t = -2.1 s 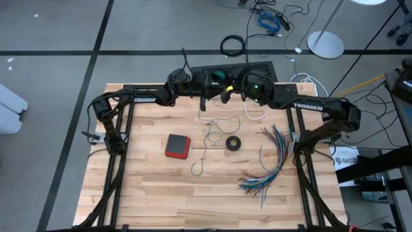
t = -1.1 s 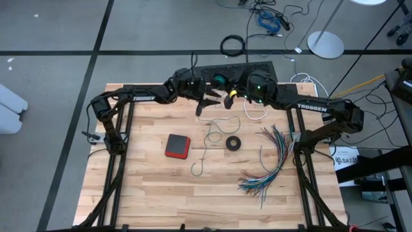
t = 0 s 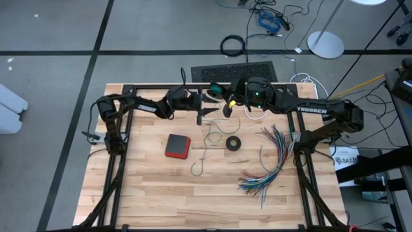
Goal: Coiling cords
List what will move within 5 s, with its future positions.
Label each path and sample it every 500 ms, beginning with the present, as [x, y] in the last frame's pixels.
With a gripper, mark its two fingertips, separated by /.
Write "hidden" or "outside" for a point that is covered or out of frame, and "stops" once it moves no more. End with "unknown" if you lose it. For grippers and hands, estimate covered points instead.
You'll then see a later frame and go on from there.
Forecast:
robot's left gripper: [219, 102]/[219, 108] [218, 100]/[219, 106] [217, 100]/[217, 104] [215, 100]/[215, 100] [211, 94]/[211, 94] [208, 91]/[208, 91] [210, 93]/[210, 93] [213, 98]/[213, 98] [215, 102]/[215, 102] stops
robot's right gripper: [215, 90]/[215, 90] [213, 92]/[213, 92] [214, 93]/[214, 93] [216, 97]/[216, 97] [224, 96]/[224, 96] [227, 97]/[227, 97] [231, 94]/[231, 94] [223, 94]/[223, 94] [219, 92]/[219, 92] [215, 91]/[215, 91] [212, 90]/[212, 90]

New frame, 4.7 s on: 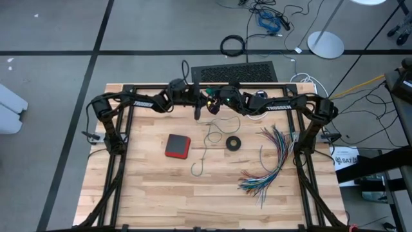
robot's left gripper: [215, 101]/[215, 101] [216, 102]/[216, 102] [214, 98]/[214, 99] [211, 93]/[212, 96] [212, 97]/[213, 100] [213, 96]/[214, 100] [214, 101]/[215, 105] [215, 105]/[215, 109] [215, 106]/[214, 112] [213, 102]/[214, 107] [211, 103]/[211, 103]
robot's right gripper: [214, 91]/[214, 91] [210, 90]/[210, 90] [210, 88]/[210, 88] [211, 88]/[211, 88] [214, 92]/[214, 92] [213, 94]/[213, 94] [212, 97]/[212, 97] [213, 99]/[213, 99] stops

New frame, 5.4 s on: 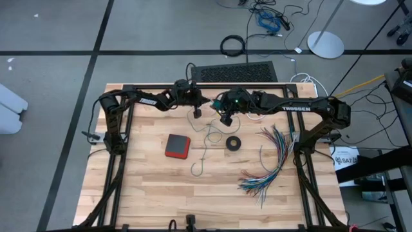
robot's left gripper: [210, 100]/[210, 100] [209, 97]/[209, 97] [211, 98]/[211, 98] [213, 102]/[213, 102] [217, 106]/[217, 106] [220, 105]/[220, 105] [219, 106]/[220, 107] [218, 107]/[218, 110] [223, 100]/[222, 103] [224, 98]/[224, 101] [225, 93]/[225, 96]
robot's right gripper: [219, 105]/[219, 105] [225, 106]/[225, 106] [227, 107]/[227, 107] [226, 102]/[226, 102] [226, 96]/[226, 96] [221, 93]/[221, 93] [217, 95]/[217, 95] [211, 94]/[211, 94] [210, 85]/[210, 85] [206, 78]/[206, 78] [204, 77]/[204, 77]

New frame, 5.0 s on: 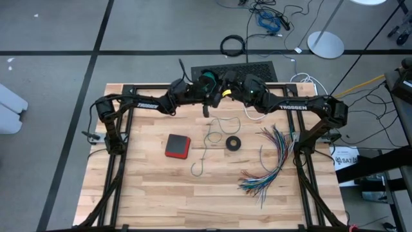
robot's left gripper: [225, 93]/[225, 96] [226, 95]/[226, 98] [223, 101]/[223, 101] [219, 100]/[219, 100] [221, 108]/[220, 114] [217, 110]/[214, 115] [219, 107]/[216, 113] [219, 106]/[216, 112] [216, 108]/[216, 109] [219, 104]/[219, 104] [215, 100]/[215, 100]

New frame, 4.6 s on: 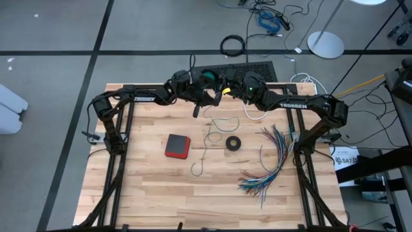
robot's left gripper: [218, 103]/[218, 103] [215, 100]/[215, 100] [212, 96]/[212, 96] [211, 95]/[211, 95] [212, 95]/[212, 95] [216, 101]/[216, 101] [220, 98]/[220, 98] [219, 100]/[219, 100] [221, 102]/[221, 103] [219, 101]/[219, 101] [218, 96]/[217, 97]
robot's right gripper: [204, 77]/[204, 77] [208, 87]/[208, 87] [217, 98]/[217, 98] [226, 101]/[226, 101] [229, 96]/[229, 96] [226, 88]/[226, 88] [219, 89]/[219, 89] [215, 87]/[215, 87] [211, 84]/[211, 84] [211, 82]/[211, 81] [209, 78]/[209, 78]

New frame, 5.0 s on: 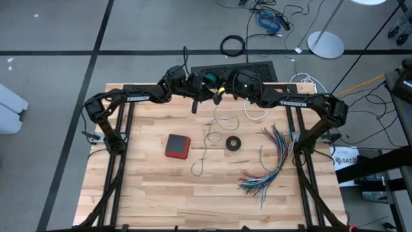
robot's left gripper: [218, 96]/[217, 97] [217, 94]/[216, 95] [216, 95]/[215, 99] [216, 99]/[215, 103] [223, 106]/[220, 110] [226, 106]/[224, 110] [227, 109]/[224, 113] [226, 107]/[226, 108] [218, 94]/[218, 94] [213, 90]/[213, 90] [211, 89]/[211, 89]
robot's right gripper: [209, 78]/[209, 78] [207, 77]/[207, 77] [207, 77]/[207, 77] [207, 78]/[207, 78] [206, 79]/[206, 79] [205, 79]/[205, 79] [205, 79]/[205, 79] [205, 79]/[205, 79] [206, 86]/[206, 86] [211, 90]/[211, 90] [222, 90]/[222, 90]

